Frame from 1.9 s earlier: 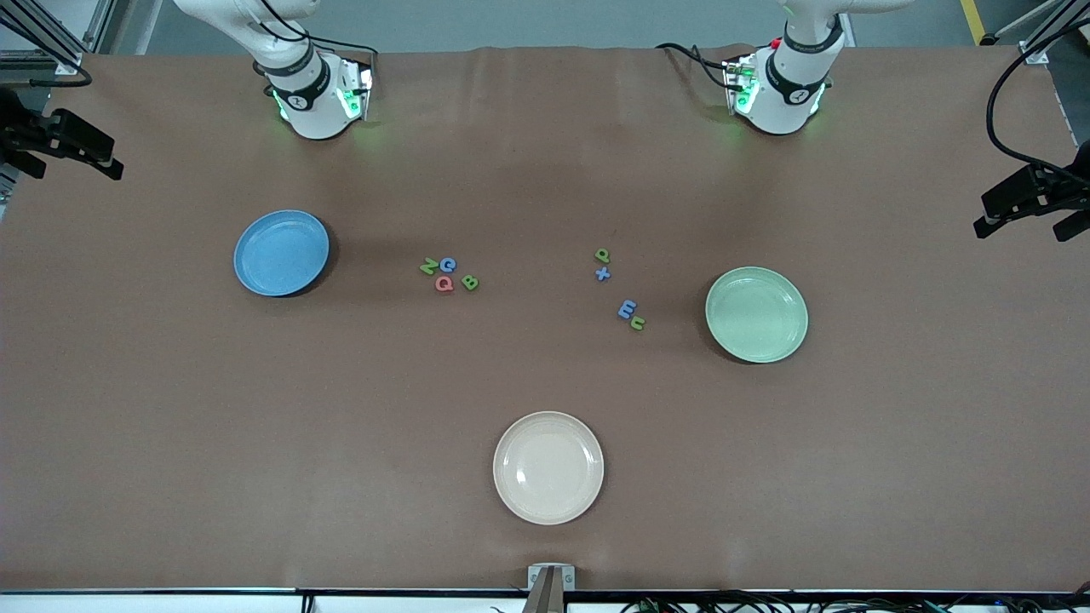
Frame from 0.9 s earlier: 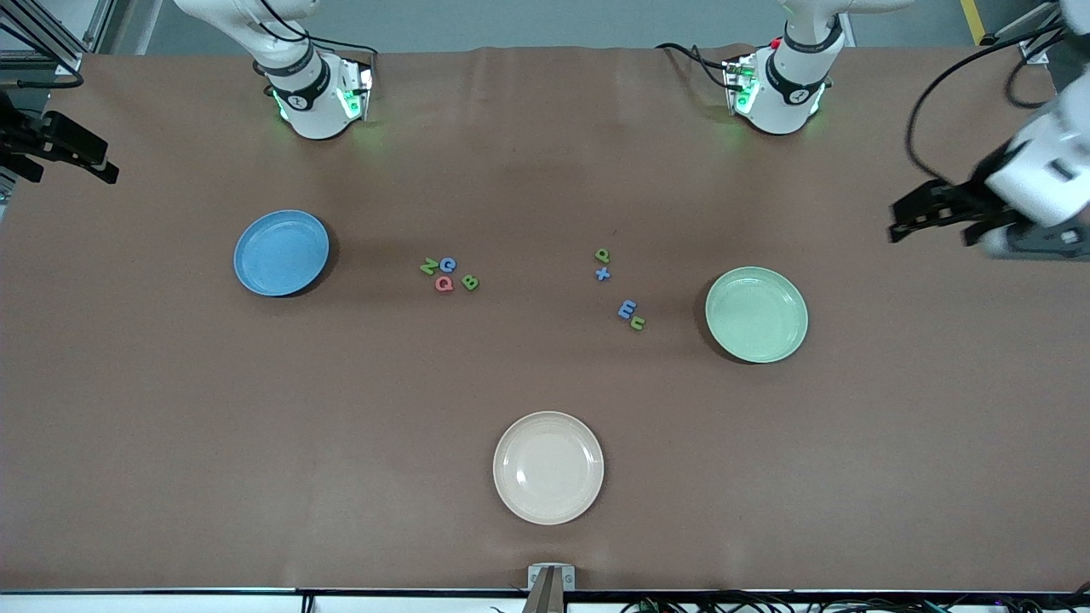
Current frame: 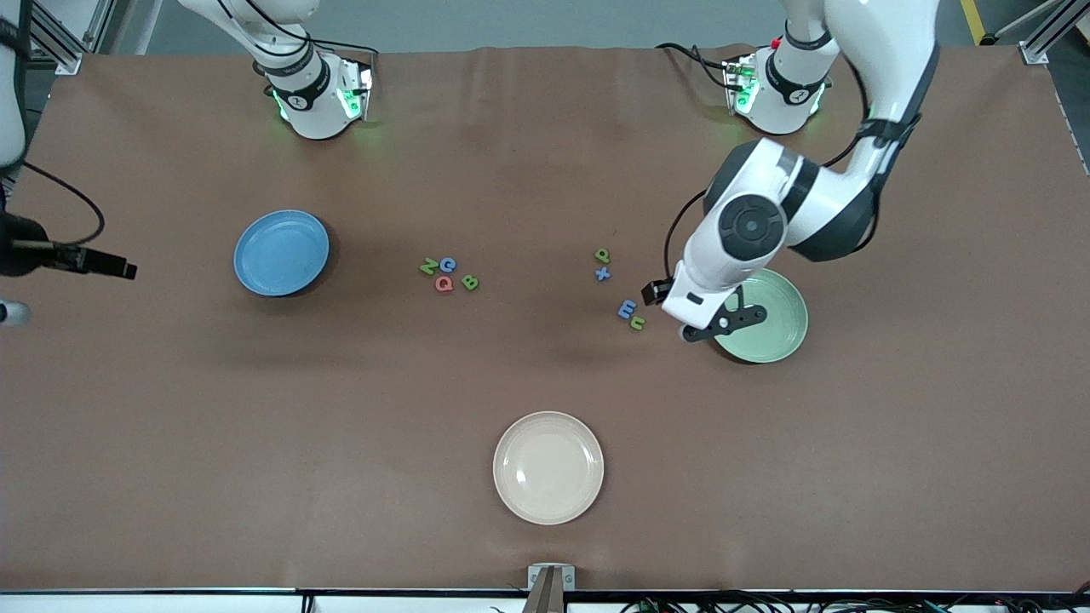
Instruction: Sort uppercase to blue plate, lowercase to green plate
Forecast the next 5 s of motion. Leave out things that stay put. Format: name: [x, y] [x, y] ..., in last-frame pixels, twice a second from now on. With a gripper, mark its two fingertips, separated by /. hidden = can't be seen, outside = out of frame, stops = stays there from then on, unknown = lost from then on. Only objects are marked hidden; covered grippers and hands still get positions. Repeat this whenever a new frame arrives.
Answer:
robot's left gripper: [659, 299]/[707, 286] [630, 330]/[659, 296] [627, 338]/[650, 302] [628, 342]/[647, 309] [629, 338]/[644, 314] [631, 334]/[637, 324] [655, 338]/[661, 328] [712, 304]/[721, 296] [743, 298]/[754, 292] [755, 296]/[766, 292] [752, 299]/[771, 291]
robot's right gripper: [77, 263]/[132, 271] [143, 277]/[187, 283] [279, 264]/[321, 279] [369, 269]/[408, 285] [416, 268]/[452, 289] [446, 263]/[470, 289] [456, 267]/[477, 289] [462, 273]/[480, 292] [468, 278]/[478, 288] [456, 276]/[467, 287] [383, 273]/[397, 282]

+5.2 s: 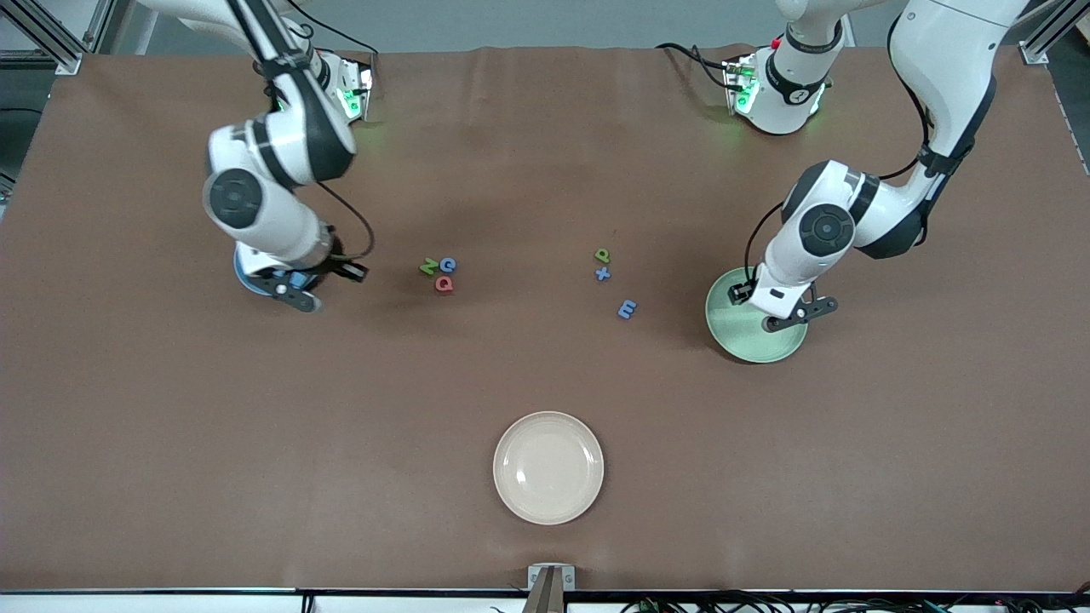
robot's left gripper: [740, 301]/[769, 291] [684, 306]/[725, 287] [614, 315]/[645, 286] [605, 321]/[630, 289] [612, 323]/[633, 293] [617, 321]/[632, 300] [622, 320]/[632, 305] [655, 318]/[666, 303] [724, 307]/[741, 296] [757, 318]/[775, 311] [766, 328]/[784, 321]
robot's right gripper: [342, 269]/[357, 276] [290, 262]/[305, 266] [280, 262]/[294, 266] [283, 261]/[300, 266] [263, 250]/[302, 261] [324, 253]/[363, 270] [381, 259]/[417, 278] [401, 262]/[425, 273] [404, 264]/[428, 276] [408, 265]/[431, 276] [414, 261]/[437, 272]

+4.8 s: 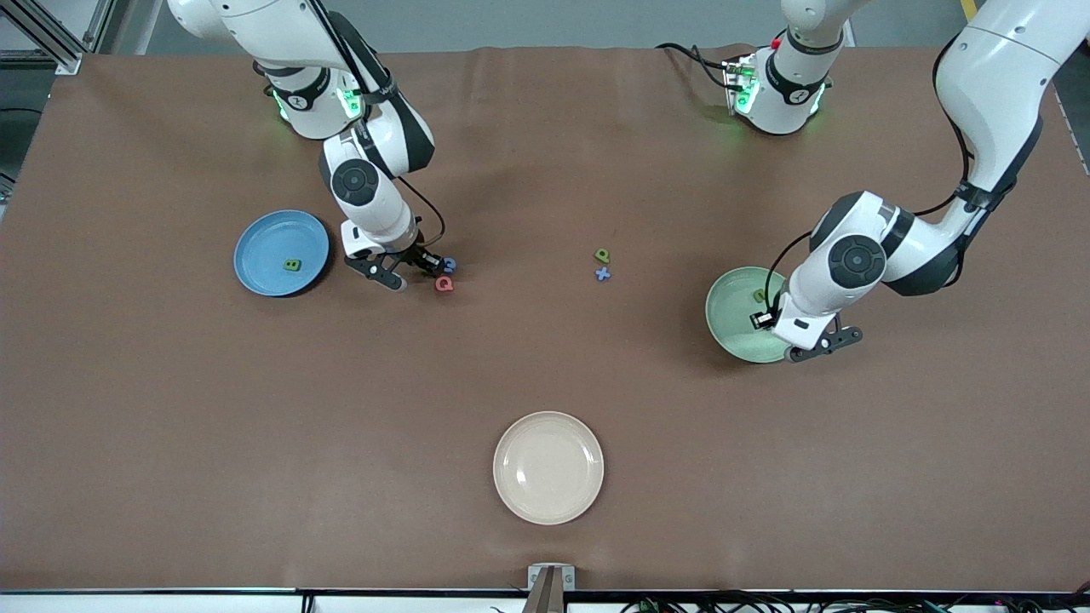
robot's left gripper: [765, 327]/[783, 320] [764, 329]/[782, 323] [740, 328]/[778, 318] [659, 304]/[703, 293] [593, 286]/[635, 275] [581, 284]/[616, 274] [587, 279]/[612, 272] [592, 278]/[604, 274] [600, 285]/[612, 281] [667, 297]/[679, 293] [725, 300]/[738, 296]
robot's right gripper: [412, 262]/[436, 274] [420, 262]/[437, 270] [415, 260]/[428, 266] [332, 256]/[347, 261] [293, 244]/[308, 248] [287, 243]/[304, 247] [275, 238]/[314, 248] [331, 240]/[373, 250] [394, 247]/[435, 253] [430, 250]/[469, 256] [432, 256]/[468, 261]

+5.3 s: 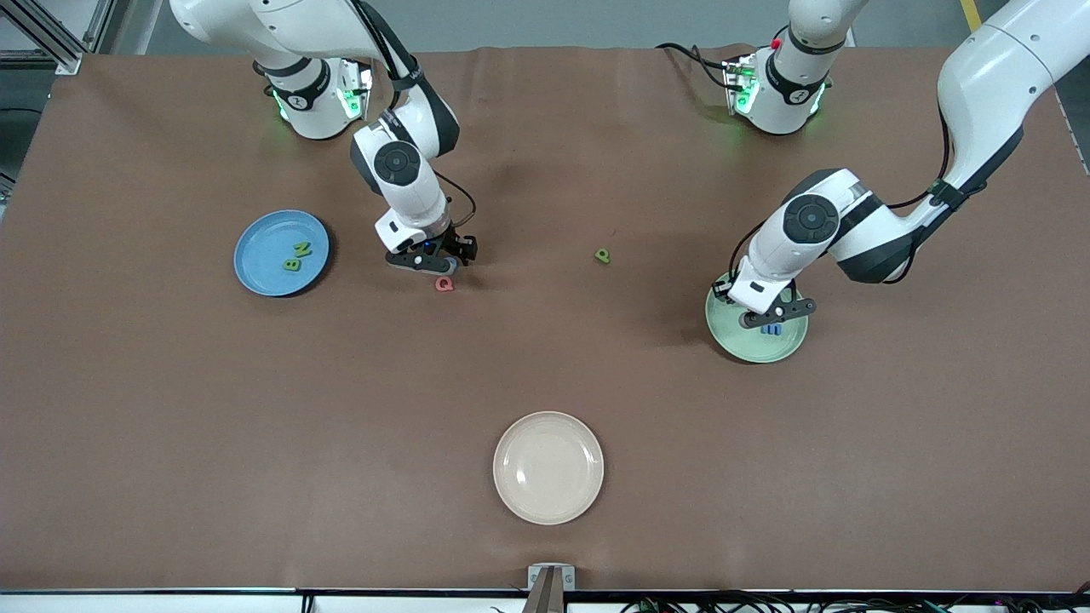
blue letter G: [448, 264] hidden hidden hidden hidden hidden [259, 264] stops
robot's left gripper: [730, 300]/[743, 298] [735, 301]/[747, 299] [725, 302]/[752, 296] [675, 284]/[717, 275] [605, 270]/[643, 252] [589, 270]/[619, 244] [590, 269]/[613, 248] [591, 264]/[610, 247] [596, 260]/[605, 252] [616, 281]/[626, 273] [704, 302]/[715, 294]
robot's right gripper: [435, 257]/[466, 262] [437, 260]/[464, 264] [441, 263]/[462, 266] [441, 265]/[456, 268] [363, 274]/[379, 275] [260, 262]/[275, 260] [246, 264]/[261, 261] [243, 266]/[269, 261] [223, 254]/[266, 251] [327, 255]/[371, 265] [396, 273]/[437, 283]

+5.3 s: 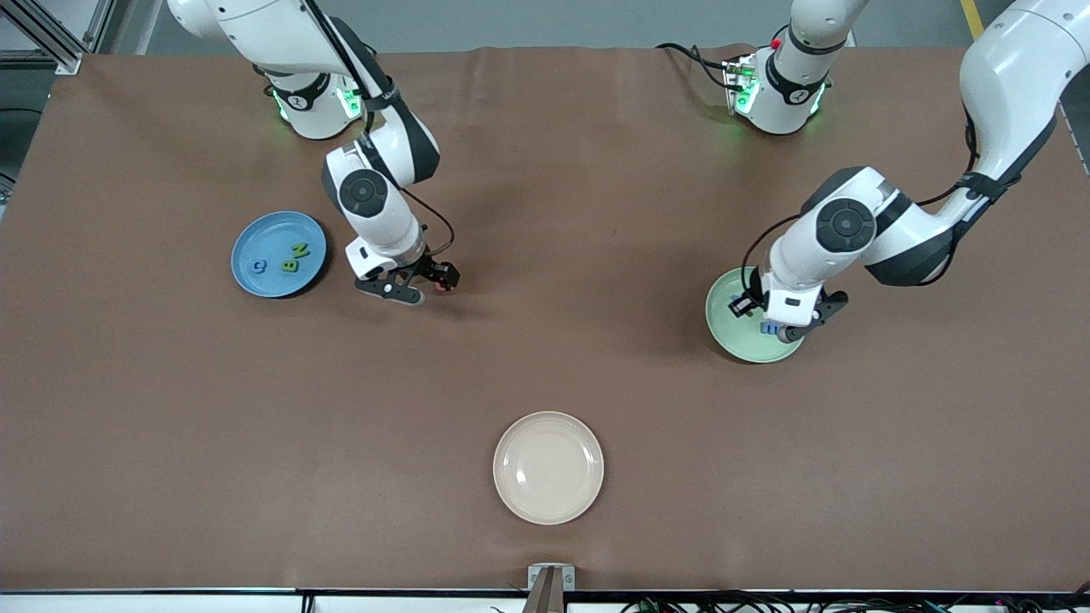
robot's left gripper: [742, 311]/[753, 303] [771, 317]/[782, 310] [768, 320]/[784, 309] [764, 334]/[798, 310] [766, 342]/[800, 317] [773, 324]/[814, 309] [818, 304]/[864, 301] [885, 290]/[941, 287] [964, 264]/[1031, 259] [993, 255]/[1069, 249] [991, 249]/[1067, 245]
robot's right gripper: [409, 277]/[449, 287] [419, 273]/[458, 282] [419, 278]/[453, 283] [422, 285]/[455, 286] [426, 287]/[453, 288] [431, 288]/[447, 289] [389, 291]/[406, 291] [304, 270]/[322, 268] [258, 256]/[275, 253] [258, 250]/[274, 247] [265, 247]/[281, 244]

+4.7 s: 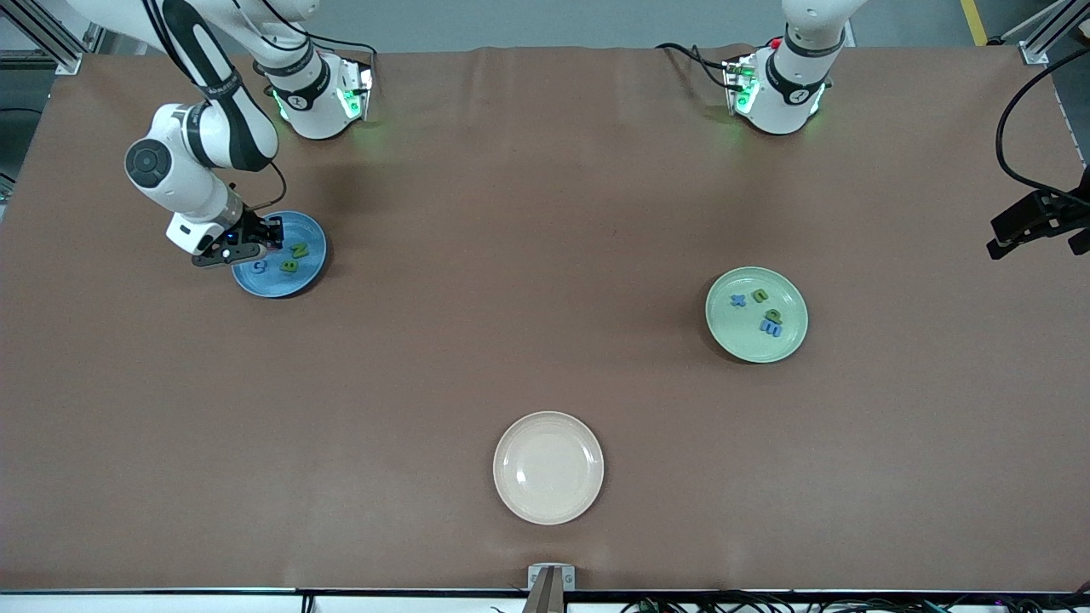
robot's right gripper: [261, 248]/[278, 245] [265, 247]/[282, 244] [242, 245]/[282, 236] [193, 236]/[241, 231] [117, 232]/[177, 231] [90, 256]/[153, 256] [47, 246]/[113, 248] [37, 223]/[105, 225] [46, 217]/[112, 218] [48, 201]/[115, 202] [43, 190]/[110, 190]

